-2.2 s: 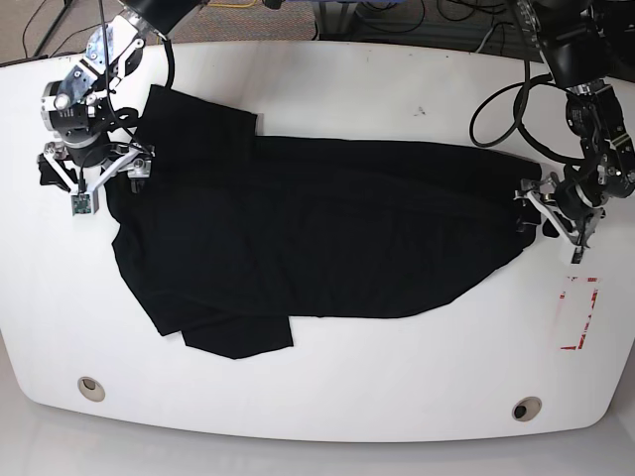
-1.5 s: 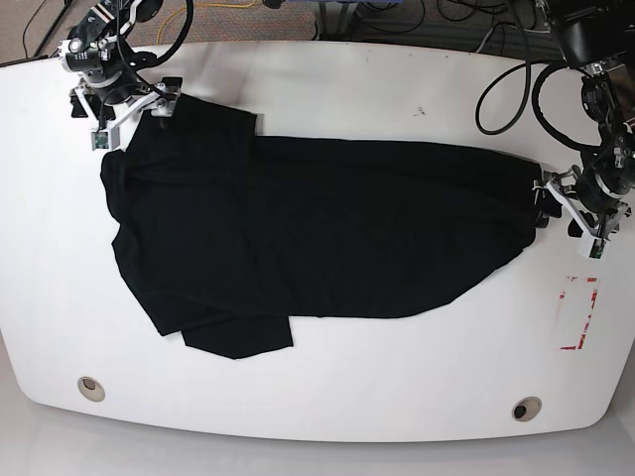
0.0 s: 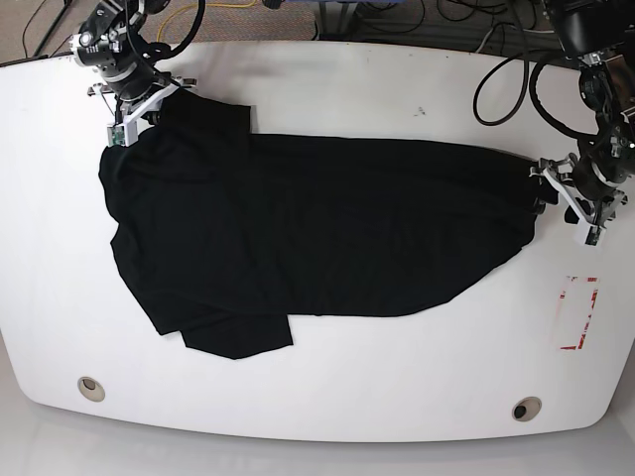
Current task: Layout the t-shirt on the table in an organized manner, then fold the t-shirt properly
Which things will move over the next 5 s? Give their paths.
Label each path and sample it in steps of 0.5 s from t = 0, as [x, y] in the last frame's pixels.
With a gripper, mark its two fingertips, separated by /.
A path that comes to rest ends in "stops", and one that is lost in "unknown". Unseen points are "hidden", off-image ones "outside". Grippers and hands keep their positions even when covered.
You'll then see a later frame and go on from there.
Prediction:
black t-shirt: [299, 223] [300, 226] [302, 229] [296, 231] [291, 232] [291, 232] [291, 232] [291, 232] [290, 231] [291, 226] [298, 203]
robot's left gripper: [564, 224]/[533, 216] [562, 218]/[531, 210] [562, 213]/[531, 205] [561, 209]/[530, 200] [560, 209]/[529, 200] [539, 211]/[508, 202] [517, 200]/[485, 190] [518, 200]/[487, 190] [510, 189]/[480, 181] [495, 182]/[485, 179] [498, 154]/[495, 152]
robot's right gripper: [165, 125]/[163, 125] [172, 158]/[170, 158] [158, 204]/[156, 204] [142, 231]/[139, 231] [137, 227]/[91, 228] [119, 188]/[76, 191] [123, 190]/[82, 188] [122, 190]/[85, 185] [125, 192]/[89, 186] [112, 185]/[106, 184] [113, 154]/[108, 154]

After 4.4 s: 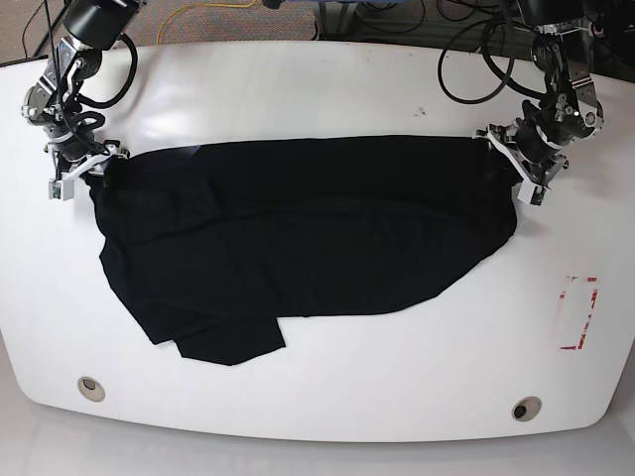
black t-shirt: [290, 231] [297, 207] [303, 184] [309, 166] [311, 162] stops
robot's left gripper: [499, 184]/[481, 179] [493, 162]/[490, 161] [518, 126]/[515, 125] [529, 112]/[526, 110] [545, 117]/[522, 104] [563, 131]/[533, 115] [602, 211]/[569, 200] [563, 213]/[533, 204] [545, 197]/[516, 189] [533, 194]/[515, 188] [523, 192]/[521, 191]
robot's right gripper: [114, 188]/[102, 186] [111, 162]/[106, 162] [125, 121]/[119, 121] [134, 102]/[128, 103] [146, 100]/[115, 103] [151, 112]/[100, 121] [152, 120]/[101, 128] [152, 117]/[101, 126] [156, 116]/[105, 124] stops

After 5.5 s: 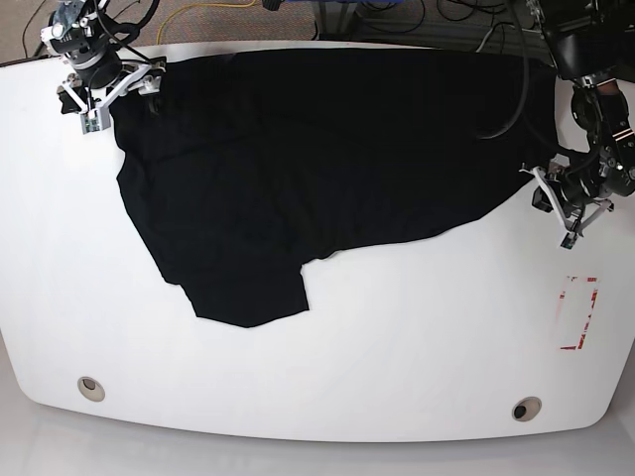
black t-shirt: [311, 162] [311, 162] [312, 160] [313, 158] [314, 158] [319, 161] [325, 166] stops
robot's left gripper: [536, 210]/[534, 209] [538, 214]/[532, 211] [557, 189]/[530, 181] [559, 169]/[532, 161] [541, 166]/[536, 164] [547, 181]/[543, 179] [555, 200]/[550, 198] [568, 212]/[537, 198] [576, 232]/[545, 221] [563, 221]/[535, 215] [576, 213]/[548, 211]

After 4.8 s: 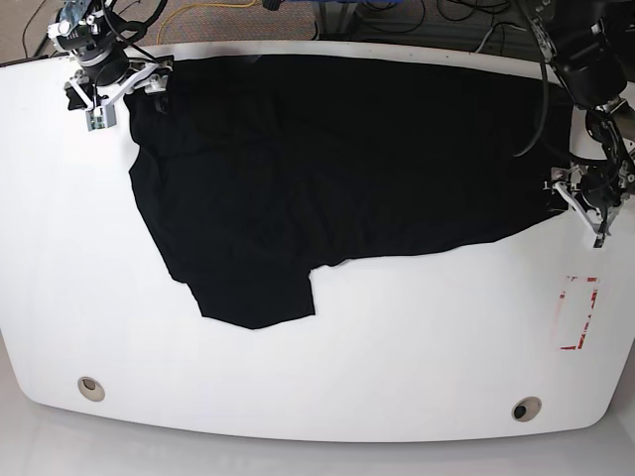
robot's left gripper: [571, 215]/[544, 211] [575, 213]/[547, 211] [556, 219]/[533, 218] [541, 221]/[533, 220] [545, 229]/[544, 229] [560, 250]/[559, 250] [563, 259]/[562, 259] stops
robot's right gripper: [164, 114]/[114, 120] [164, 114]/[114, 120] [164, 114]/[114, 120] [164, 114]/[114, 120] [164, 114]/[114, 120] [164, 114]/[114, 120] [161, 129]/[110, 135] [147, 191]/[94, 197] [142, 254]/[96, 251] [181, 281]/[141, 277] [212, 291]/[176, 283]

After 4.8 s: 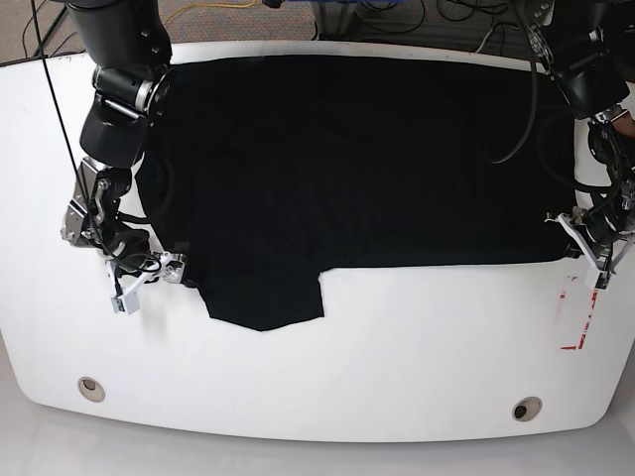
black t-shirt: [337, 174] [337, 174] [335, 175] [330, 178] [328, 174] [332, 161] [336, 147] [339, 136] [339, 132] [340, 130] [341, 127]
robot's left gripper: [566, 259]/[565, 258] [566, 259]/[565, 258] [553, 256]/[552, 256] [539, 269]/[538, 269] [546, 277]/[545, 276] [549, 263]/[548, 263] [556, 238]/[554, 237] [562, 209]/[561, 208] [564, 195]/[563, 194] [563, 187]/[562, 186] [569, 189]/[567, 189]
robot's right gripper: [199, 287]/[161, 282] [220, 290]/[185, 283] [214, 278]/[213, 278] [181, 286]/[179, 286] [165, 279]/[163, 279] [156, 259]/[154, 260] [152, 219]/[150, 220] [159, 171]/[157, 172] [160, 152]/[158, 153] [161, 149]/[159, 150] [149, 147]/[147, 148]

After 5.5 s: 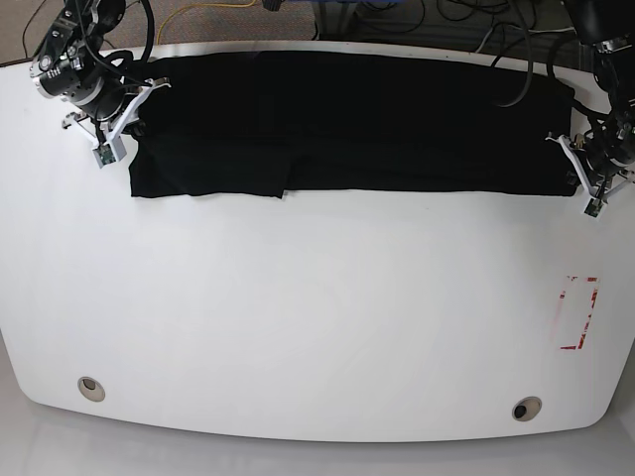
black t-shirt: [343, 124] [347, 123] [348, 123] [348, 123] [347, 124] [340, 133] [323, 164] [313, 180] [316, 180] stops
robot's left gripper: [568, 187]/[567, 187] [568, 170]/[565, 168] [582, 179]/[551, 164] [597, 205]/[563, 189] [576, 162]/[544, 151] [563, 166]/[533, 156] [539, 192]/[509, 180] [533, 210]/[503, 199] [559, 212]/[528, 205] [551, 200]/[517, 197] [547, 194]/[514, 192]
robot's right gripper: [145, 137]/[143, 137] [150, 126]/[143, 129] [168, 125]/[129, 137] [176, 163]/[138, 174] [199, 154]/[182, 159] [194, 144]/[185, 146] [169, 187]/[161, 189] [156, 204]/[148, 205] [165, 205]/[157, 206] [173, 204]/[165, 205] [173, 203]/[165, 205]

